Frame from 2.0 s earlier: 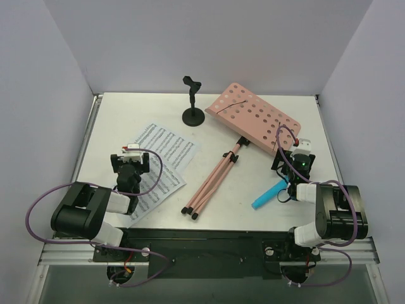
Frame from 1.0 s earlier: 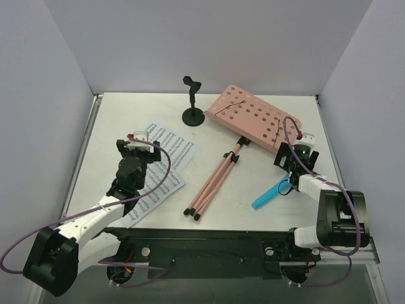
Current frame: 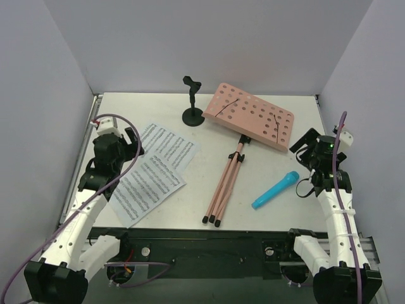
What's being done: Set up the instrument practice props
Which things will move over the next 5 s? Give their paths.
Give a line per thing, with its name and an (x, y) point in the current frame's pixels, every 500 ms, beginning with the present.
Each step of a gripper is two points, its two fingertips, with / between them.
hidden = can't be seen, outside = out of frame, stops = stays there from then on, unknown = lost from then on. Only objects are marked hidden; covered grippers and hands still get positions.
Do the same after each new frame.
pink perforated music stand: (244, 134) (244, 134) (244, 134) (244, 134) (244, 134) (241, 132) (240, 133) (234, 135) (238, 130) (251, 128) (259, 124)
robot's left gripper: (119, 148)/(140, 141) (156, 158)/(175, 159) (182, 167)/(200, 170) (190, 171)/(208, 175) (189, 170)/(207, 174) (188, 169)/(206, 174) (185, 169)/(203, 173) (189, 164)/(206, 171) (197, 165)/(211, 174) (202, 167)/(215, 177) (211, 170)/(223, 180)
robot's right gripper: (296, 145)/(315, 160) (264, 145)/(282, 156) (245, 150)/(259, 160) (236, 146)/(247, 153) (234, 144)/(243, 149) (234, 144)/(237, 146) (235, 147)/(236, 148) (231, 149)/(233, 150) (234, 141)/(236, 142) (250, 145)/(252, 145) (256, 147)/(258, 147)

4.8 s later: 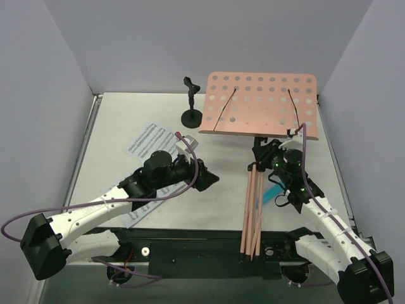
pink perforated music stand: (258, 127) (262, 118) (266, 109) (265, 103) (263, 97) (262, 91) (262, 89) (260, 90) (259, 91) (256, 94) (253, 98)
robot's left gripper: (207, 169)/(219, 178) (219, 173)/(228, 184) (226, 178)/(235, 189) (236, 171)/(244, 183) (241, 169)/(247, 182) (243, 169)/(249, 182) (247, 169)/(249, 183) (247, 163)/(248, 179) (244, 138)/(246, 157) (248, 125)/(253, 141) (257, 117)/(264, 130)
robot's right gripper: (254, 147)/(256, 148) (260, 142)/(261, 143) (257, 137)/(259, 138) (255, 134)/(256, 134) (254, 133)/(255, 133) (255, 132)/(255, 132) (254, 132)/(255, 132) (255, 133)/(255, 133) (254, 139)/(254, 139) (252, 143)/(252, 143) (251, 146)/(251, 145)

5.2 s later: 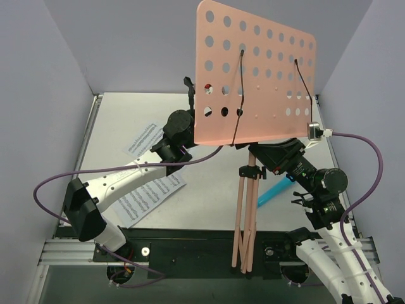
pink perforated music stand: (252, 99) (252, 101) (252, 109) (238, 110) (228, 109) (215, 104) (204, 99) (203, 100) (205, 102) (206, 109) (232, 110)
robot's left gripper: (261, 120)/(267, 132) (265, 128)/(268, 133) (265, 130)/(268, 136) (240, 123)/(245, 128) (231, 119)/(237, 125) (219, 109)/(225, 114) (210, 104)/(217, 108) (210, 105)/(217, 109) (211, 107)/(218, 112) (217, 115)/(222, 121) (237, 113)/(241, 122)
robot's right gripper: (250, 147)/(250, 146) (249, 148)/(249, 147) (252, 152)/(254, 150) (267, 166)/(272, 158) (251, 167)/(257, 163) (244, 158)/(252, 155) (222, 170)/(233, 161) (206, 171)/(213, 165) (206, 172)/(207, 171) (216, 177)/(217, 176) (223, 176)/(225, 175)

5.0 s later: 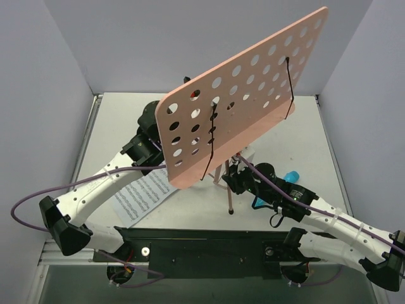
pink perforated music stand: (234, 110) (228, 89) (228, 77) (229, 70) (229, 69) (227, 76) (224, 84) (222, 88) (218, 92) (215, 94) (215, 94)
robot's left gripper: (238, 113)/(242, 122) (238, 97)/(240, 105) (247, 91)/(247, 100) (249, 85)/(249, 95) (242, 78)/(242, 88) (241, 87)/(239, 98) (230, 79)/(231, 106) (218, 98)/(223, 122) (202, 111)/(210, 133) (194, 125)/(204, 144) (195, 128)/(205, 146)
robot's right gripper: (224, 176)/(225, 175) (228, 172)/(229, 171) (229, 172)/(230, 171) (228, 173)/(229, 173) (224, 168)/(225, 168) (219, 171)/(220, 170) (216, 176)/(217, 176) (220, 196)/(232, 190) (228, 189)/(243, 181) (232, 174)/(246, 169) (231, 163)/(239, 159)

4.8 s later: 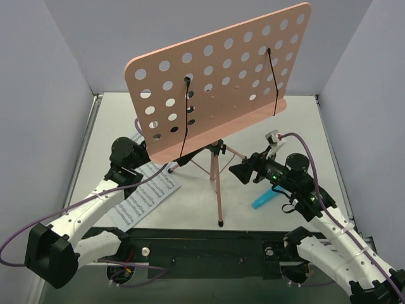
robot's left gripper: (194, 128)/(204, 146) (208, 132)/(217, 150) (215, 130)/(222, 141) (218, 132)/(224, 142) (221, 137)/(224, 142) (223, 138)/(225, 143) stops
robot's right gripper: (231, 168)/(240, 162) (232, 156)/(239, 152) (233, 155)/(239, 152) (233, 156)/(239, 153) (233, 156)/(238, 153) (229, 154)/(233, 151) (227, 151)/(230, 149) (225, 149)/(226, 148) stops

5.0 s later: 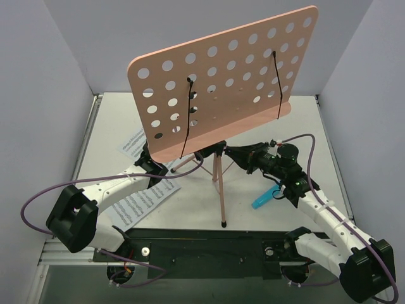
pink perforated music stand: (218, 95) (218, 95) (219, 95) (225, 93) (226, 90) (225, 89) (225, 89) (225, 89) (223, 89) (222, 89) (218, 88)
robot's right gripper: (227, 150)/(227, 151) (236, 140)/(234, 154) (236, 153)/(243, 155) (240, 165)/(251, 153) (234, 162)/(242, 148) (231, 155)/(235, 144) (227, 152)/(230, 143) (227, 151)/(229, 144) (226, 149)/(227, 146) (225, 149)/(226, 148) (221, 149)/(222, 149)

